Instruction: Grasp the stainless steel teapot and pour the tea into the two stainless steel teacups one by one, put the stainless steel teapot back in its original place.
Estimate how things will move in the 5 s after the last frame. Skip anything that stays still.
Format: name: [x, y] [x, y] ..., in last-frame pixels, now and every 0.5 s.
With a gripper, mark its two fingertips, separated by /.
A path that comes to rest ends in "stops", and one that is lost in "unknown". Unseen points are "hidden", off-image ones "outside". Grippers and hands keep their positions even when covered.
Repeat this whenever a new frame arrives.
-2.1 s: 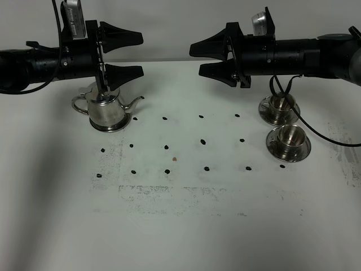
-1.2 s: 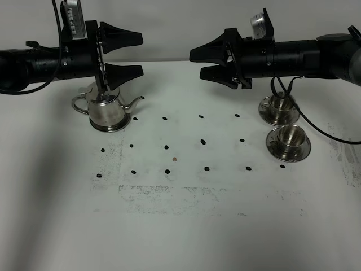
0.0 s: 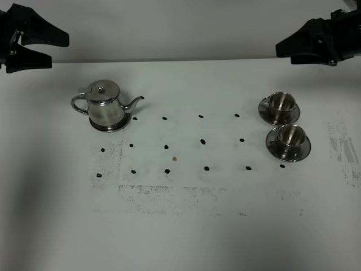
left gripper: [69, 40]/[52, 62] [67, 43]/[49, 64] [66, 46]/[46, 65] [64, 48]/[42, 67] [62, 53]/[39, 69] [61, 54]/[38, 69] [61, 54]/[38, 69] [61, 54]/[38, 69] [61, 54]/[38, 69] [62, 54]/[39, 69] [63, 58]/[39, 71]

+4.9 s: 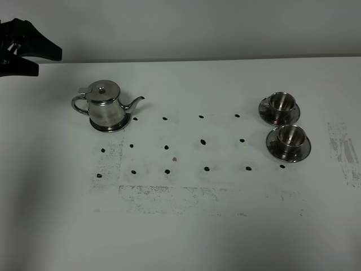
left gripper: [62, 54]/[39, 70] [68, 69]/[46, 71] [67, 69]/[50, 68] [63, 69]/[48, 72] [75, 84]/[58, 84] [86, 99]/[68, 97] [82, 102]/[65, 99] [83, 100]/[67, 96] [84, 99]/[68, 95] [86, 102]/[68, 97] [84, 105]/[65, 98]

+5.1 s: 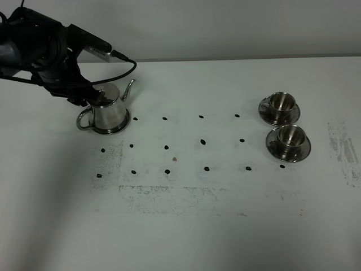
left gripper: [84, 106]/[64, 98] [76, 120]/[52, 108] [85, 128]/[57, 118] [91, 138]/[65, 128] [96, 130]/[72, 119] [98, 130]/[74, 119] [100, 128]/[76, 118] [99, 128]/[77, 119] [93, 127]/[82, 122] [90, 126]/[82, 122] [88, 122]/[80, 119]

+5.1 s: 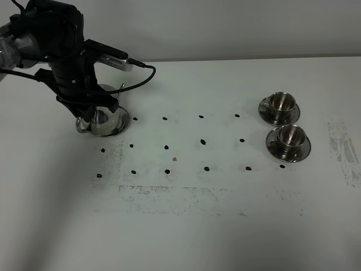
stainless steel teapot: [103, 111] [107, 103] [126, 96] [153, 88] [174, 76] [198, 76] [216, 77] [228, 78] [238, 78] [241, 77] [242, 75]
left gripper: [87, 121]/[79, 118] [91, 114]/[83, 110] [106, 106]/[99, 101] [131, 96]/[126, 91] [154, 81]/[151, 75] [178, 78]/[176, 72] [197, 77]/[195, 71] [209, 78]/[208, 72] [219, 78]/[218, 73] [222, 77]/[221, 71] [223, 75]/[223, 69]

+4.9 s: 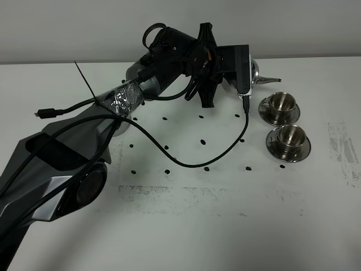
stainless steel teapot: [241, 75] [243, 77] [245, 78] [247, 78] [248, 78] [249, 76] [248, 76] [249, 75] [250, 71] stops
left gripper: [223, 75]/[222, 69] [225, 75]/[225, 70] [227, 76]/[227, 71] [229, 74]/[229, 68] [230, 72]/[231, 67] [232, 69]/[234, 64] [232, 68]/[234, 63] [233, 66]/[235, 61] [234, 63]/[236, 58] stops

